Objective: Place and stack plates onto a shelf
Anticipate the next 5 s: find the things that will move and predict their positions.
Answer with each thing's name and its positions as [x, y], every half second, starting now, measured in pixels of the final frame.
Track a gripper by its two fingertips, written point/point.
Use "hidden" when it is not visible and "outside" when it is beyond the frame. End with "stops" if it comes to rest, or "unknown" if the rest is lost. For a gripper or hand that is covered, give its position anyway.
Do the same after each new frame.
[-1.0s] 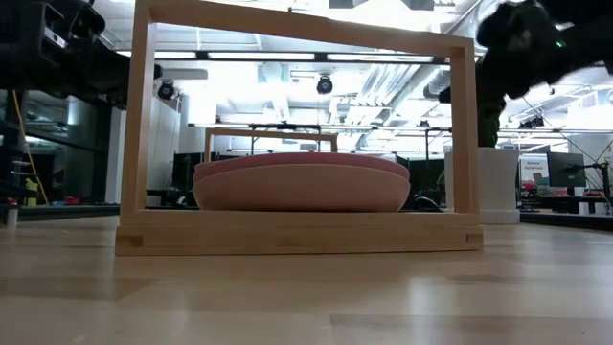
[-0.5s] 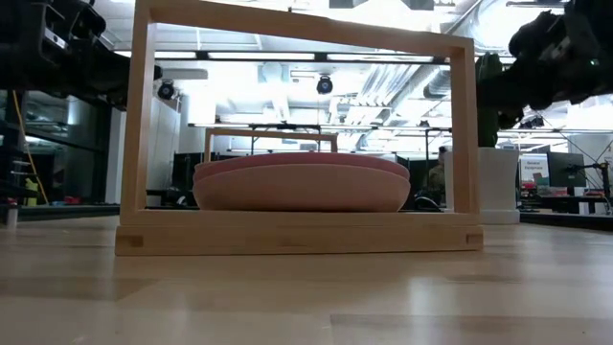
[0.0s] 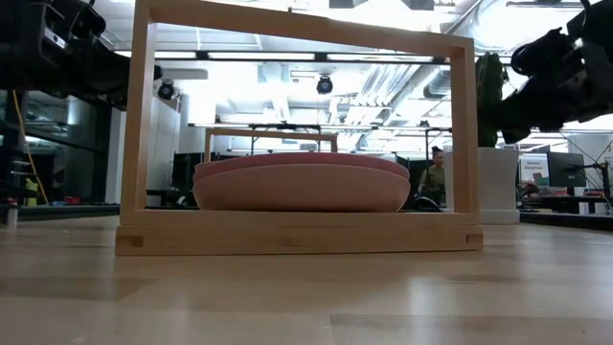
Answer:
robot's left gripper: [160, 73]/[160, 73] [160, 73]/[160, 73] [152, 96]/[152, 96] [149, 75]/[149, 74] stops
robot's right gripper: [471, 118]/[471, 118] [473, 129]/[473, 129] [473, 130]/[473, 130] [481, 65]/[481, 65] [481, 79]/[481, 79] [482, 84]/[481, 84] stops

